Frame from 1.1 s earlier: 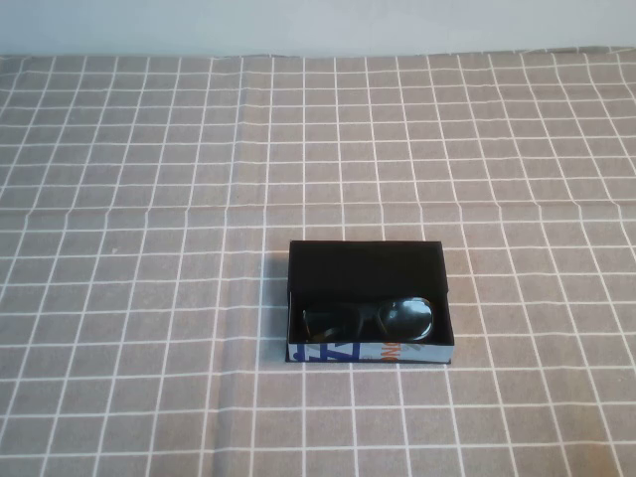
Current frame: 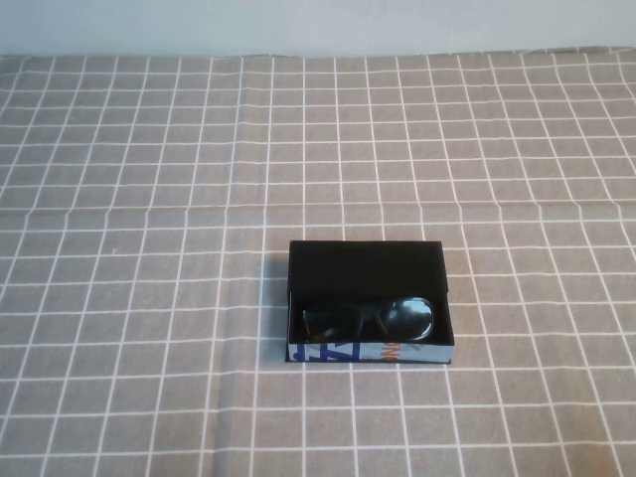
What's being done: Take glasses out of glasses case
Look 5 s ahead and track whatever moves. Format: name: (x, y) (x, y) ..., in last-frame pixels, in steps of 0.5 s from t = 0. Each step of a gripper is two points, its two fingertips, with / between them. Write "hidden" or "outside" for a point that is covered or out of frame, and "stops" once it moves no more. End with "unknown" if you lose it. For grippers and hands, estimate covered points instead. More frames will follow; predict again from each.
black glasses: (368, 320) (368, 320) (368, 320) (368, 320) (368, 320) (369, 325) (370, 327) (370, 329) (373, 324) (399, 268) (477, 255)
robot's right gripper: outside outside outside outside (588, 233)/(588, 233) (421, 272)/(421, 272) (375, 338)/(373, 307) (366, 335)/(365, 306) (366, 345)/(365, 323) (355, 280)/(356, 274) (508, 248)/(515, 247)

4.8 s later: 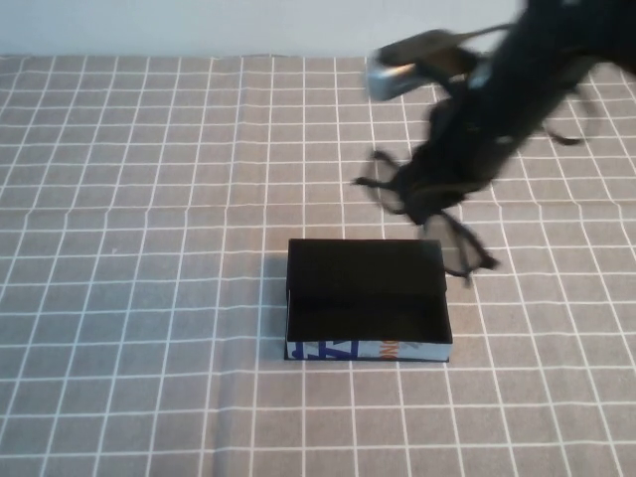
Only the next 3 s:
black glasses: (427, 216) (553, 313) (515, 336) stops
robot's right gripper: (412, 217)/(418, 214) (543, 303)/(551, 302) (507, 324)/(527, 323) (531, 192)/(555, 189) outside outside outside

